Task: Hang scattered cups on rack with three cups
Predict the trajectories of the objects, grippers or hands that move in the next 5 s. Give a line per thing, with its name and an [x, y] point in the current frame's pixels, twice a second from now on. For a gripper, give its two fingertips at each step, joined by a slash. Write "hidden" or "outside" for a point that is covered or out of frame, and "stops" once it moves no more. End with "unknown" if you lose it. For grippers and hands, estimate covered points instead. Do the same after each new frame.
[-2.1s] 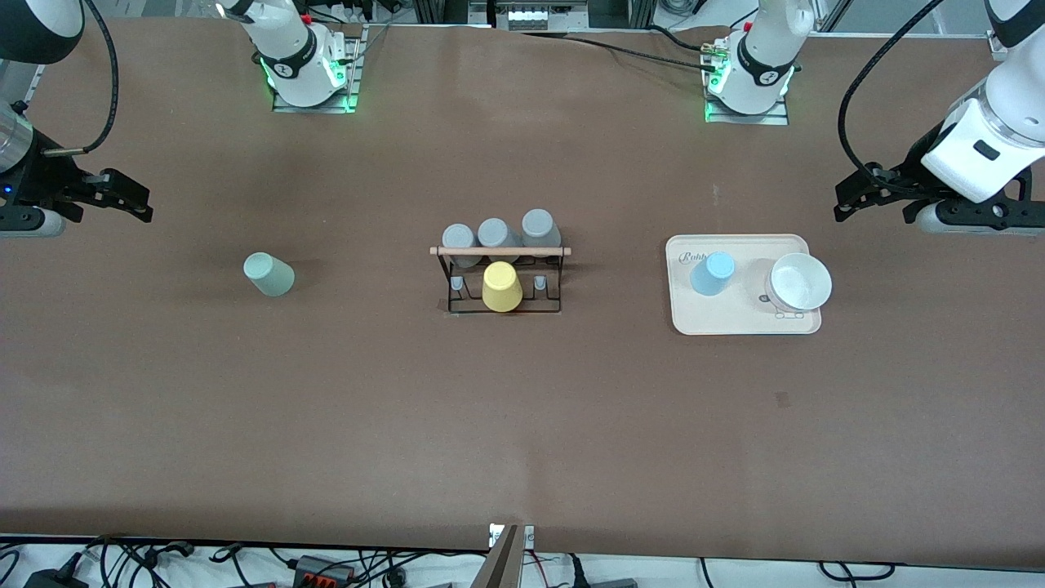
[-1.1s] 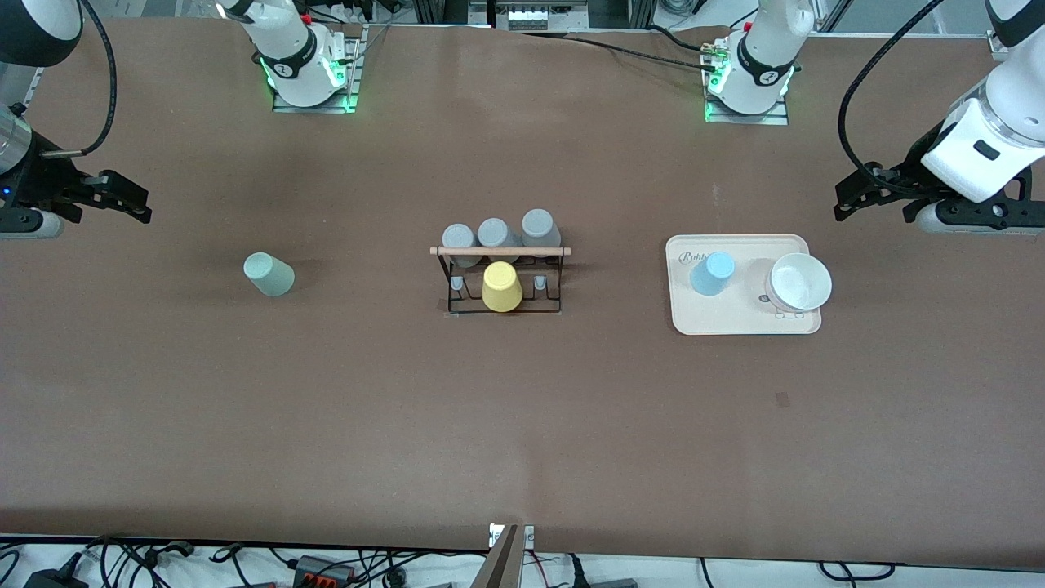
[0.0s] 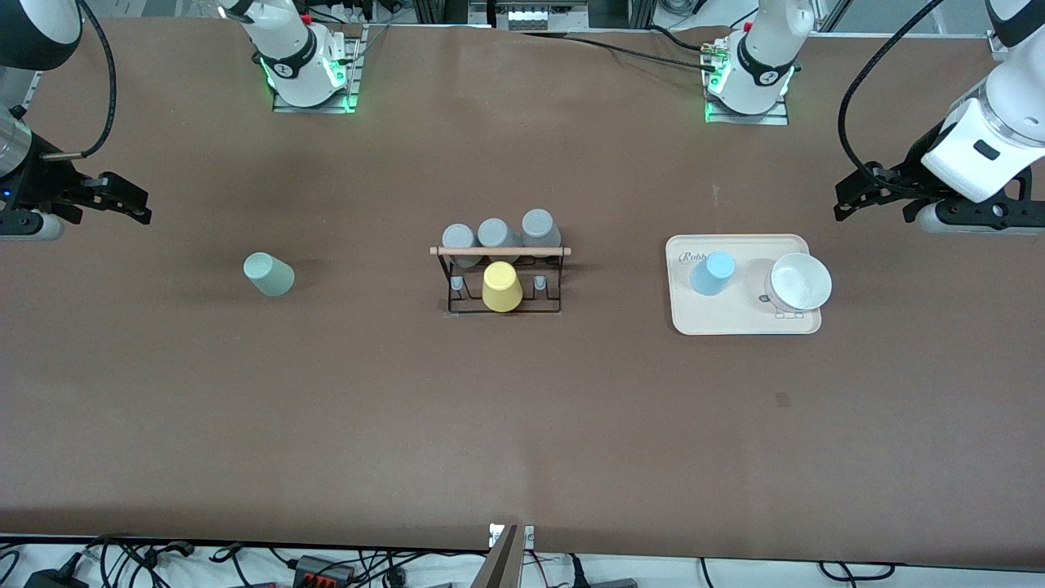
robot's left gripper: [839, 215]/[902, 217] [839, 215]/[902, 217] [839, 215]/[902, 217] [840, 215]/[903, 217] [841, 215]/[905, 217] [841, 216]/[904, 218] [839, 216]/[903, 218] [840, 216]/[904, 218] [834, 219]/[896, 221] [776, 235]/[832, 239] [716, 273]/[763, 279]

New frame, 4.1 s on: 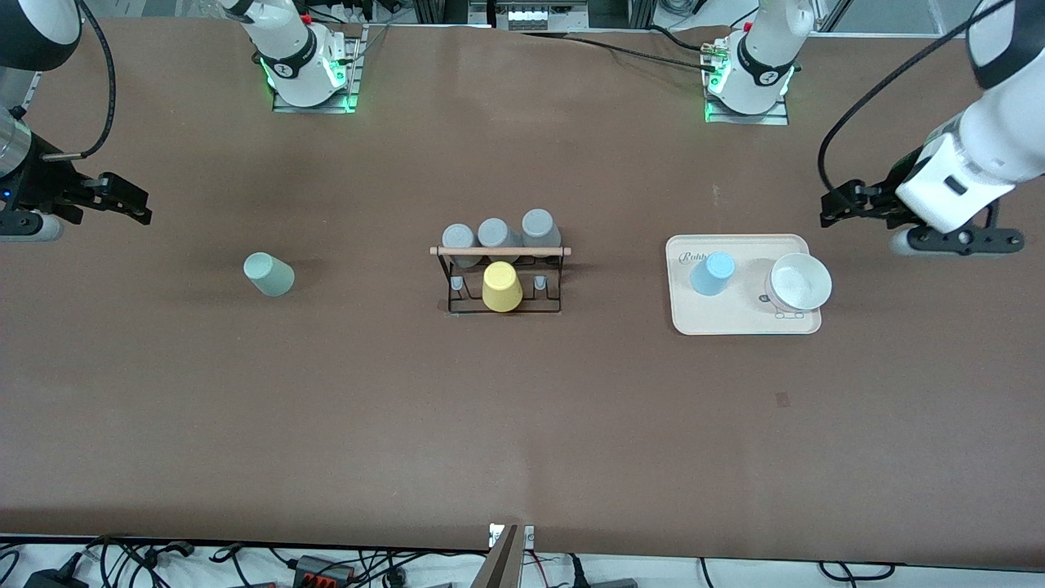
light blue cup: [712, 273] [712, 273] [712, 273] [712, 273] [712, 273] [725, 273] [741, 274] hidden hidden hidden hidden
robot's left gripper: [824, 221]/[884, 223] [758, 247]/[812, 252] [703, 271]/[748, 278] [708, 268]/[753, 276] [701, 268]/[743, 276] [701, 272]/[731, 278] [718, 273]/[751, 279] [725, 271]/[766, 278] [594, 263]/[634, 269] [528, 270]/[566, 273] [525, 276]/[562, 279]

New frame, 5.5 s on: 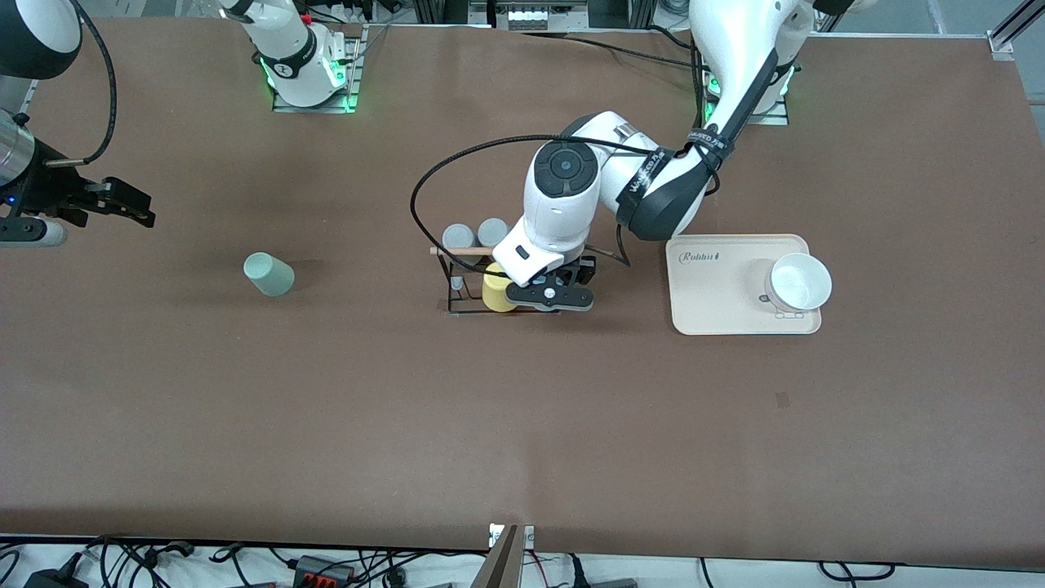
robot's left gripper: [527, 282]/[563, 285] [525, 280]/[560, 284] [529, 285]/[562, 293] [530, 285]/[562, 294] [523, 284]/[567, 296] [533, 286]/[583, 297] [654, 276]/[714, 277] [808, 249]/[873, 258] [848, 265]/[911, 268] [852, 230]/[917, 233] [845, 225]/[909, 230]
robot's right gripper: [87, 220]/[149, 221] [92, 223]/[153, 224] [98, 227]/[158, 228] [113, 224]/[170, 224] [143, 238]/[196, 237] [164, 248]/[214, 247] [195, 269]/[243, 267] [226, 272]/[270, 272] [231, 265]/[272, 267] [237, 269]/[275, 271] [248, 274]/[276, 275]

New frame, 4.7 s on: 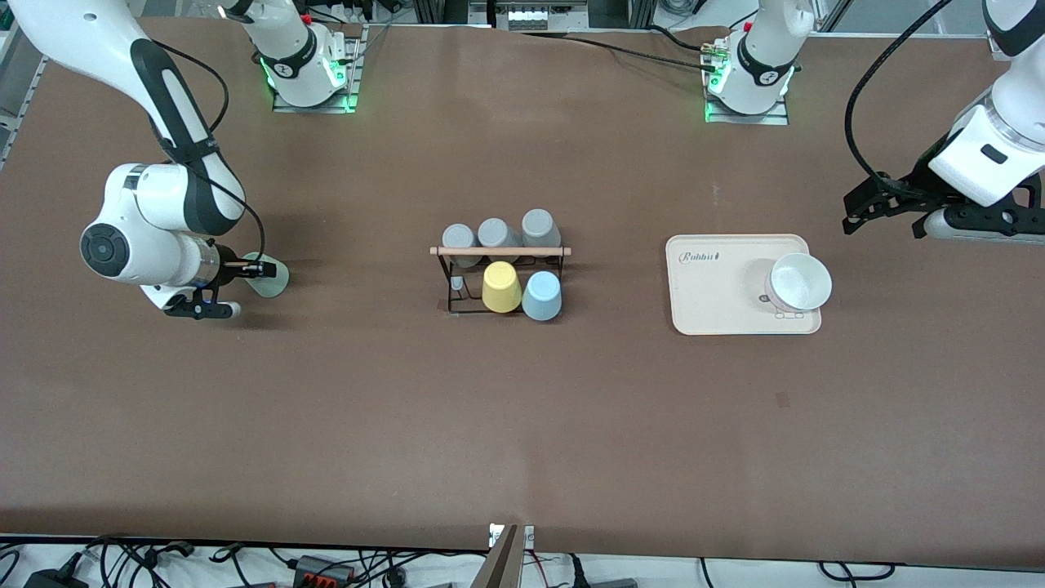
mint green cup: [264, 274] [287, 272] [339, 266] [408, 272] [434, 285] [441, 287] [447, 289] [454, 289] stops
robot's right gripper: [243, 270]/[271, 271] [259, 276]/[288, 276] [312, 260]/[346, 258] [380, 259]/[415, 258] [426, 274]/[459, 274] [429, 277]/[462, 277] [427, 281]/[459, 281] [428, 282]/[461, 282] [395, 300]/[443, 303] [259, 303]/[307, 316] [200, 257]/[251, 273]

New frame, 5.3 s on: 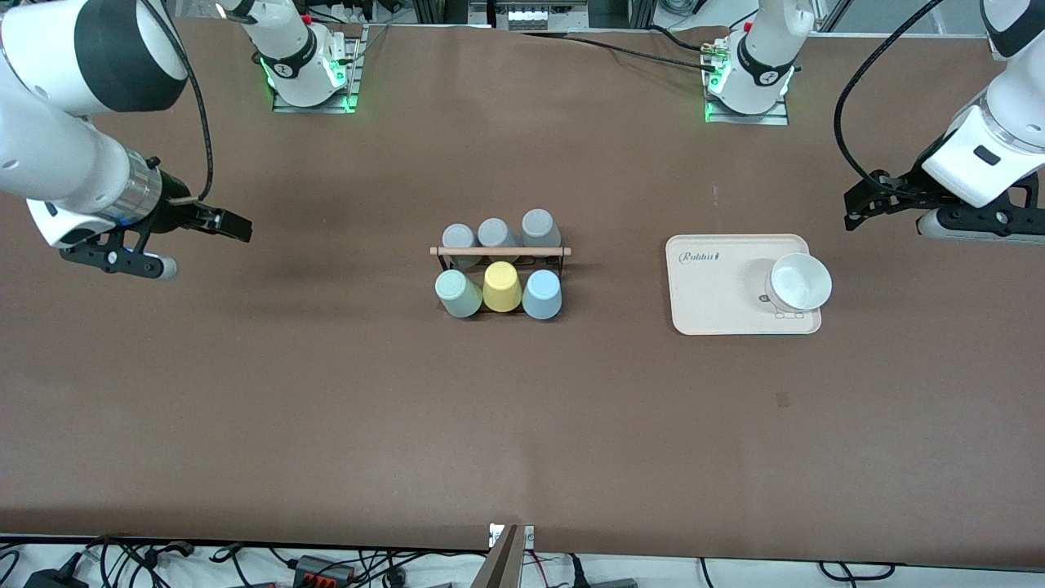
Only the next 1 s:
robot's right gripper: [189, 223]/[243, 235] [144, 234]/[201, 237] [132, 217]/[193, 218]

